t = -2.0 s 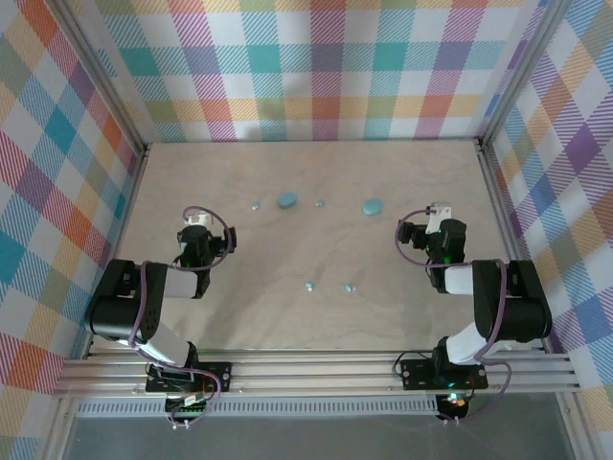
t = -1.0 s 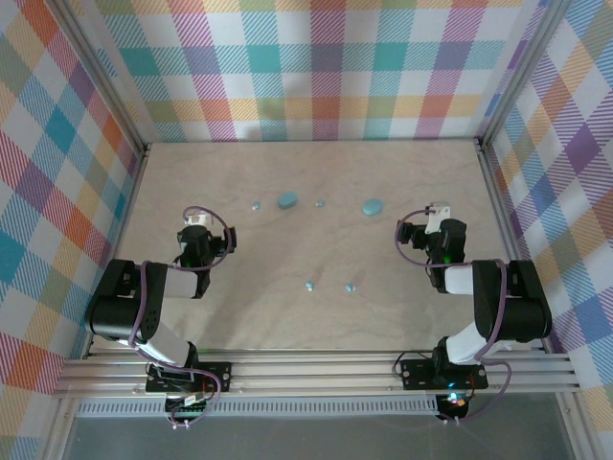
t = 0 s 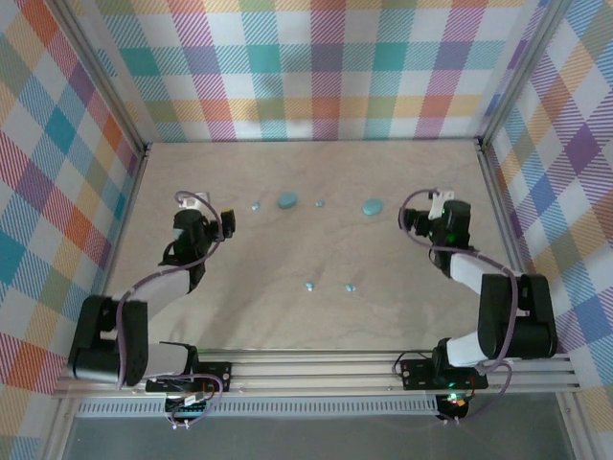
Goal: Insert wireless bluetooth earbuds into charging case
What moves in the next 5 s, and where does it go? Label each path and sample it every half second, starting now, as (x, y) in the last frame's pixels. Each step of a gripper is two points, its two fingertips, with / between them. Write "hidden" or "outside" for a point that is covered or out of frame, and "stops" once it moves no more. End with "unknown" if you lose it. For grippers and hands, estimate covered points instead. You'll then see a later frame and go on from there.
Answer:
light blue charging case: (373, 207) (373, 207) (373, 207) (373, 207) (365, 213) (346, 246) (338, 260) (338, 260) (338, 260) (338, 253) (337, 245)
robot's left gripper: (193, 212)/(225, 211) (257, 229)/(286, 228) (294, 241)/(322, 245) (294, 242)/(323, 247) (288, 240)/(318, 247) (274, 243)/(305, 256) (282, 252)/(306, 275) (314, 252)/(331, 272) (330, 257)/(342, 274) (333, 261)/(338, 268) (332, 249)/(336, 257)
robot's right gripper: (410, 209)/(442, 210) (374, 184)/(405, 181) (364, 204)/(394, 199) (359, 208)/(383, 201) (358, 214)/(374, 207) (331, 258)/(351, 250) (330, 247)/(359, 241) (368, 252)/(389, 260) (363, 245)/(383, 254) (362, 244)/(381, 253) (350, 234)/(363, 246)

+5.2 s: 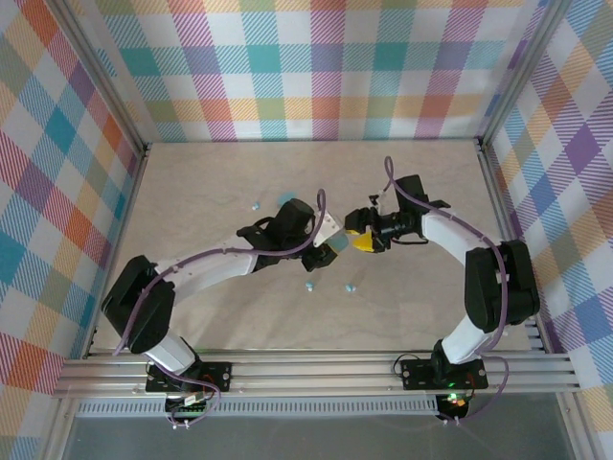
light blue charging case: (337, 242) (324, 233) (317, 226) (315, 214) (315, 201) (315, 195) stops
robot's left gripper: (329, 243)/(334, 251) (316, 237)/(321, 245) (309, 232)/(317, 244) (284, 196)/(300, 213) (301, 195)/(311, 210) (308, 193)/(315, 205) (314, 192)/(320, 205) (315, 197)/(319, 205) stops
robot's right gripper: (342, 231)/(354, 243) (326, 229)/(334, 238) (322, 230)/(326, 233) (323, 204)/(326, 208) (324, 198)/(326, 203) (324, 194)/(326, 200) stops

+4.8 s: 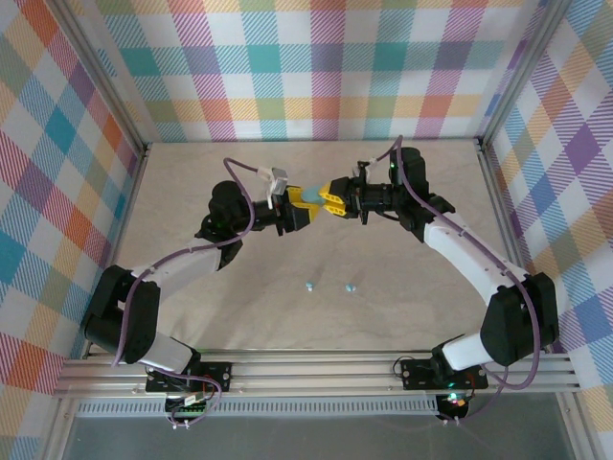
light blue charging case: (313, 195) (314, 196) (305, 204) (297, 220) (298, 223) (297, 222) (297, 222) (297, 221) (293, 216) (300, 224) (301, 224)
robot's left gripper: (314, 195)/(319, 206) (315, 199)/(317, 205) (303, 207)/(306, 213) (294, 222)/(297, 230) (295, 226)/(297, 233) (295, 226)/(297, 232) (295, 226)/(298, 233) (295, 226)/(298, 233) (293, 222)/(296, 229) (297, 228)/(300, 235) (298, 228)/(300, 235)
robot's right gripper: (322, 193)/(324, 198) (320, 186)/(326, 205) (338, 187)/(351, 194) (317, 224)/(331, 204) (309, 233)/(318, 211) (303, 223)/(313, 202) (304, 228)/(312, 204) (304, 226)/(312, 205) (306, 205)/(318, 187) (311, 187)/(327, 171) (312, 232)/(323, 208)

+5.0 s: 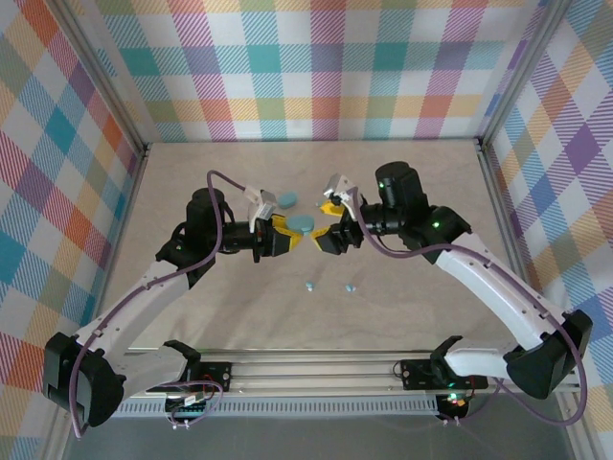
light blue charging case: (301, 224) (299, 220) (297, 218) (296, 218) (297, 223) (296, 223) (295, 223) (293, 221) (288, 223) (286, 225) (283, 226)
robot's left gripper: (298, 228)/(300, 235) (297, 223)/(300, 230) (295, 222)/(299, 228) (295, 224)/(298, 230) (296, 232)/(299, 238) (295, 233)/(298, 240) (294, 232)/(297, 239) (292, 231)/(296, 237) (288, 233)/(291, 239) (283, 236)/(287, 242) (282, 237)/(287, 243)
robot's right gripper: (313, 232)/(323, 208) (305, 228)/(317, 204) (305, 225)/(317, 204) (306, 223)/(318, 203) (308, 210)/(321, 191) (304, 210)/(318, 191) (302, 213)/(316, 195) (307, 209)/(323, 193) (345, 222)/(363, 211) (351, 266)/(360, 261) (347, 284)/(354, 279)

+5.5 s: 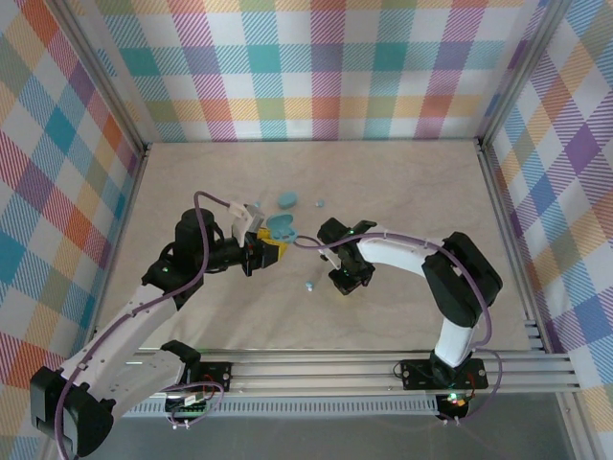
light blue charging case: (281, 228) (281, 228) (281, 228) (287, 231) stops
light blue earbud: hidden hidden (353, 280) hidden (307, 238) (301, 240) (299, 240) (298, 240) (298, 242) hidden (297, 241)
robot's left gripper: (280, 238)/(285, 244) (280, 238)/(285, 244) (280, 238)/(284, 244) (286, 240)/(290, 246) (290, 241)/(294, 247) stops
robot's right gripper: (347, 287)/(354, 282) (349, 289)/(353, 285) (352, 275)/(355, 273) (338, 244)/(340, 243) (311, 231)/(312, 230) (302, 231)/(303, 231) (299, 231)/(300, 230) (298, 233)/(300, 231) stops

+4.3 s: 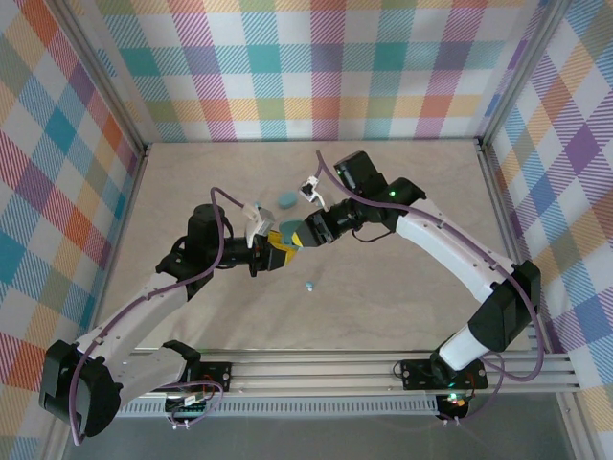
light blue charging case: (292, 235) (291, 231) (291, 230) (290, 230) (289, 229) (289, 228) (290, 228) (292, 229) (290, 229) (282, 232) (274, 235)
light blue earbud: hidden (297, 241) hidden hidden hidden hidden (297, 235) (299, 236) (298, 233) (290, 236) (281, 239)
robot's left gripper: (292, 243)/(295, 250) (293, 241)/(295, 247) (292, 241)/(295, 248) (292, 241)/(295, 247) (292, 239)/(295, 245) (292, 238)/(295, 245) (292, 237)/(295, 244) (293, 239)/(296, 245) (290, 237)/(294, 244) (279, 240)/(284, 246) (271, 244)/(276, 251)
robot's right gripper: (296, 238)/(302, 233) (296, 234)/(302, 230) (295, 235)/(301, 230) (294, 235)/(302, 228) (295, 233)/(302, 226) (295, 231)/(303, 224) (296, 229)/(303, 221) (299, 222)/(304, 217) (320, 223)/(325, 219) (331, 254)/(337, 253) (318, 276)/(325, 275)

